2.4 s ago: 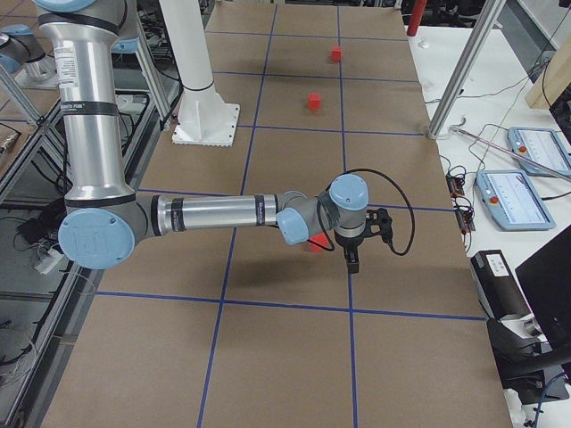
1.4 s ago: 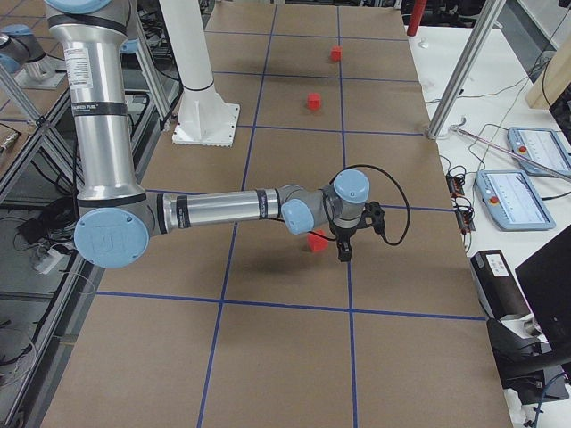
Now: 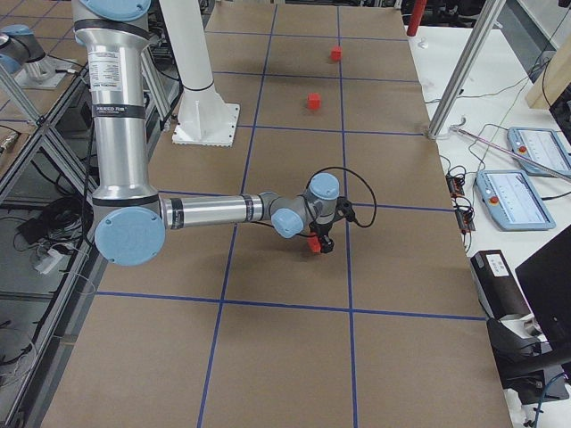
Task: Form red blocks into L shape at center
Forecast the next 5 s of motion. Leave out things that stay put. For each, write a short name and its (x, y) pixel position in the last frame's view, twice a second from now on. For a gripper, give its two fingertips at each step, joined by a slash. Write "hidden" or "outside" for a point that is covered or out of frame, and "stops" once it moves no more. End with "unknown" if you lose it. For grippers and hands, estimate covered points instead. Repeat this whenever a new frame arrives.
red cube: (316, 243) (319, 202) (322, 162) (311, 137) (297, 115) (294, 117) (292, 121) (290, 124) (290, 124) hidden hidden
robot's left gripper: outside outside outside outside outside outside outside outside outside/(319, 6) (326, 18)/(326, 25) (320, 56)/(321, 63)
robot's right gripper: (313, 233)/(322, 250) (318, 220)/(323, 233) (323, 160)/(323, 171) (308, 118)/(307, 127) (296, 110)/(295, 119) (291, 115)/(290, 123) (290, 119)/(289, 127) (291, 119)/(289, 128) (301, 111)/(297, 126) (317, 125)/(316, 142) (326, 155)/(327, 172)

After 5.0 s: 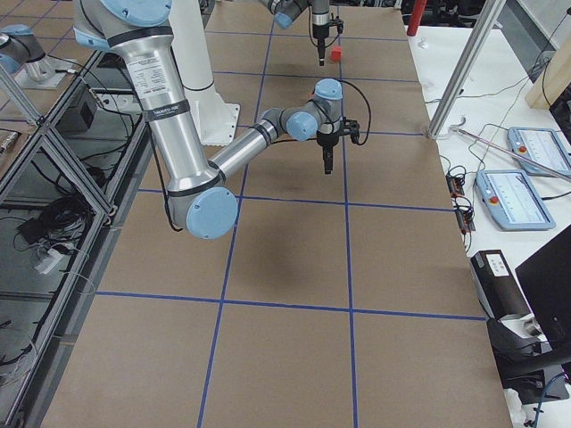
robot's left gripper: (320, 57)/(320, 65) (306, 81)/(306, 91) (307, 92)/(306, 103) (308, 94)/(308, 105) (312, 97)/(312, 104) (318, 102)/(318, 108) (314, 113)/(314, 120) (306, 118)/(306, 125) stops
robot's right gripper: (326, 155)/(327, 173) (326, 165)/(327, 183) (325, 168)/(326, 185) stops

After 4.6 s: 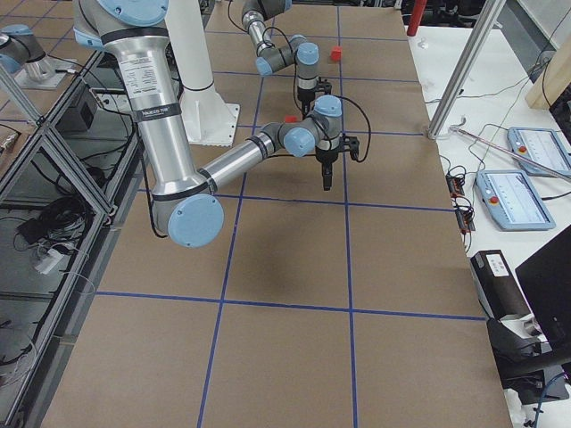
robot's left gripper: (304, 118)/(303, 125) (301, 119)/(301, 126) (300, 120)/(300, 127) (300, 119)/(300, 126) (299, 119)/(299, 126) (299, 119)/(299, 126) (299, 108)/(300, 119) (302, 71)/(300, 81) (326, 45)/(322, 56) (336, 46)/(332, 56) (339, 43)/(335, 53)

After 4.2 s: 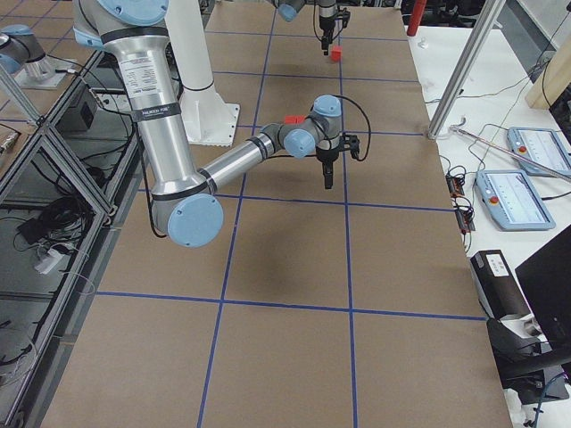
red cube: (336, 53) (336, 53) (336, 53) (336, 53) (336, 53) (335, 60) (333, 66) (327, 76) (317, 90) (308, 103) (305, 109)
robot's left gripper: (332, 43)/(328, 54) (339, 44)/(334, 54) (338, 43)/(335, 53) (337, 44)/(334, 54) (336, 48)/(334, 54) (339, 52)/(340, 57) (332, 61)/(337, 65) (314, 82)/(323, 85) (303, 92)/(314, 94) (299, 101)/(311, 101) (297, 108)/(308, 108)

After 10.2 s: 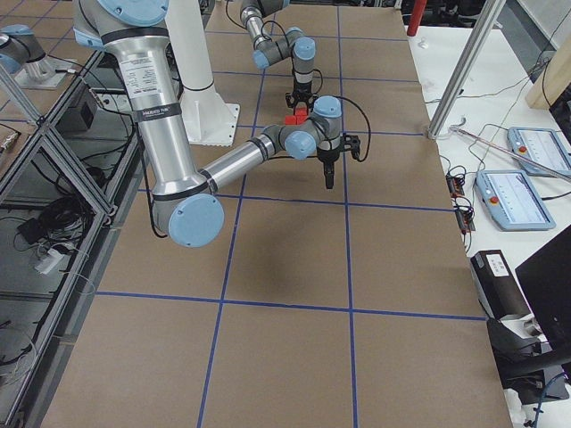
robot's left gripper: (293, 113)/(304, 113) (291, 112)/(307, 113) (288, 108)/(307, 110) (281, 84)/(298, 89) (291, 55)/(303, 62) (306, 25)/(312, 33) outside/(314, 4) outside stops
robot's right gripper: (328, 169)/(329, 187) (328, 170)/(329, 188) (328, 169)/(329, 188) (337, 170)/(338, 189) (345, 187)/(347, 210) (340, 221)/(342, 248) (336, 243)/(339, 273) (336, 249)/(340, 280) (340, 244)/(345, 275) (336, 251)/(341, 283) (335, 255)/(339, 287)

